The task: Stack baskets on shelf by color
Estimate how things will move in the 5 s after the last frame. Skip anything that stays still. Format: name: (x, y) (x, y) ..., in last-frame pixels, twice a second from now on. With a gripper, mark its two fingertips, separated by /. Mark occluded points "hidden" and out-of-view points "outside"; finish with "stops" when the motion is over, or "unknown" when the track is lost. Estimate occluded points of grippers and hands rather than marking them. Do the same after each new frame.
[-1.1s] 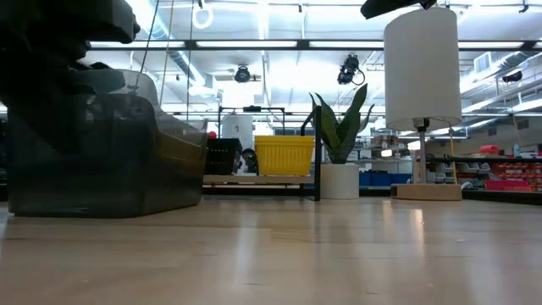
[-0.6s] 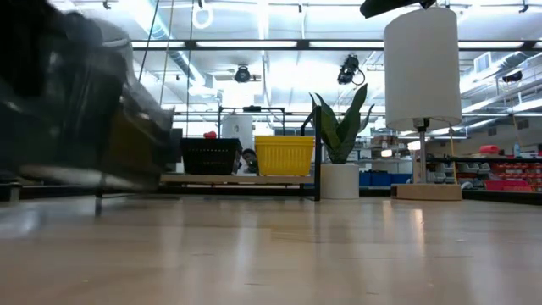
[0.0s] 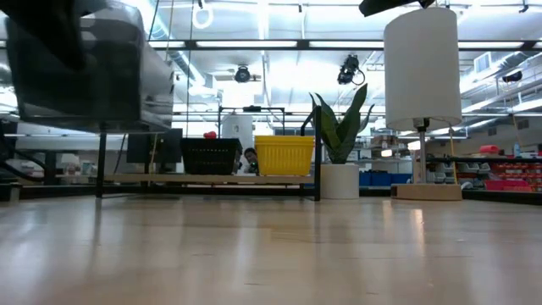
translucent dark gray bin: (91, 71) (113, 89) (134, 106) (151, 122) (152, 129) (146, 138) stops
black plastic basket: (211, 156) (214, 156) (217, 156) (220, 156) stops
robot's left gripper: (84, 71)/(83, 71) (104, 101)/(103, 101) (132, 113)/(131, 113) (155, 121)/(154, 122) (155, 128)/(152, 129) (152, 123)/(146, 129) (152, 108)/(149, 112) (160, 22)/(153, 11) (146, 16)/(135, 4) (134, 14)/(125, 6) (134, 37)/(124, 25)
robot's right gripper: (362, 1)/(362, 3) outside/(361, 1) outside/(361, 1) outside/(361, 1) outside/(361, 1) (361, 0)/(361, 2) (354, 32)/(354, 33) (384, 33)/(384, 34) (401, 33)/(400, 33) (407, 42)/(406, 42) (407, 33)/(406, 34)

